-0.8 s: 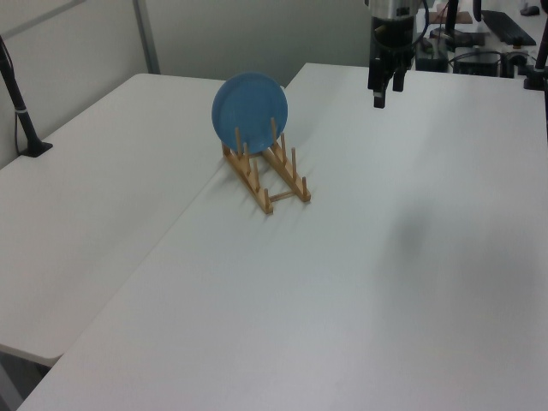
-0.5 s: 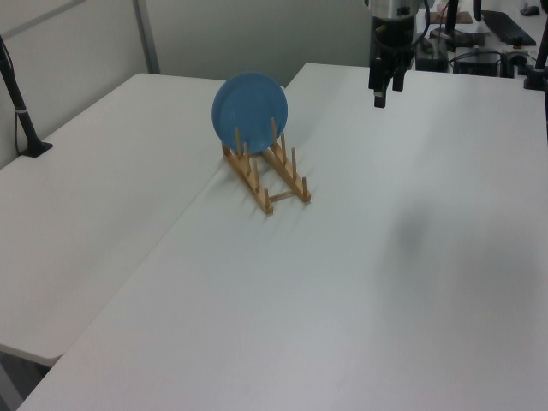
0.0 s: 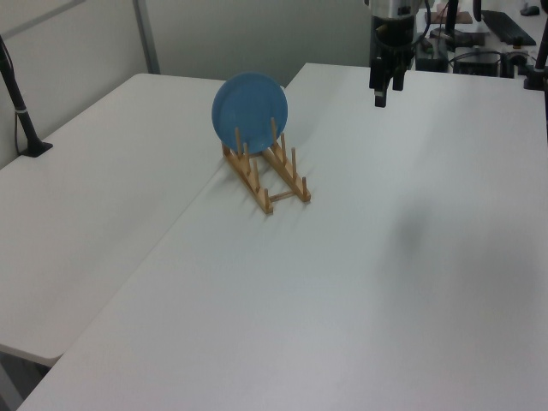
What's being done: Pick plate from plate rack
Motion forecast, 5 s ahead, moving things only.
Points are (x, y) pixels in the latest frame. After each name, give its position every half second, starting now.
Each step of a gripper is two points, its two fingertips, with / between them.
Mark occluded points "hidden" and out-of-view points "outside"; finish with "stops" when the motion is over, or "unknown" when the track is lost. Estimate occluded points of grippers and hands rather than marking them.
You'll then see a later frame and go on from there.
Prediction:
blue plate: (250, 113) (250, 113) (250, 113) (250, 113) (250, 113) (250, 113) (250, 113) (251, 112) (252, 109) (248, 94) (247, 73)
gripper: (397, 90)/(381, 106) (367, 74)/(351, 87) (332, 47)/(316, 62) (301, 41)/(289, 61) (286, 47)/(276, 68) (280, 55)/(271, 75) (275, 66)/(266, 85) (270, 73)/(268, 79) (268, 74)/(267, 78) (264, 56)/(263, 59) (268, 31)/(266, 34)

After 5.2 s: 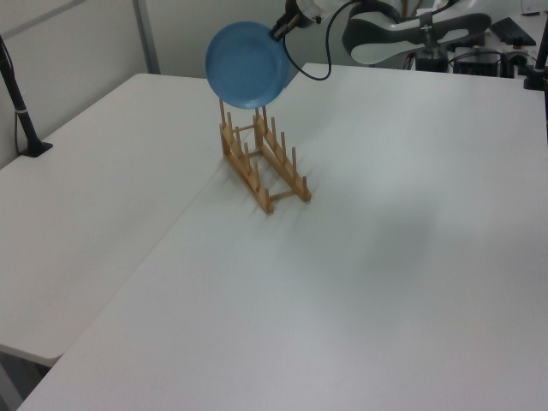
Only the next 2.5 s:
blue plate: (247, 65) (276, 90) (334, 129) (363, 157) stops
gripper: (274, 35)/(272, 36) (307, 69)/(305, 70) (356, 100)/(354, 101) (388, 124)/(387, 125) (396, 130)/(395, 132) (396, 126)/(385, 136)

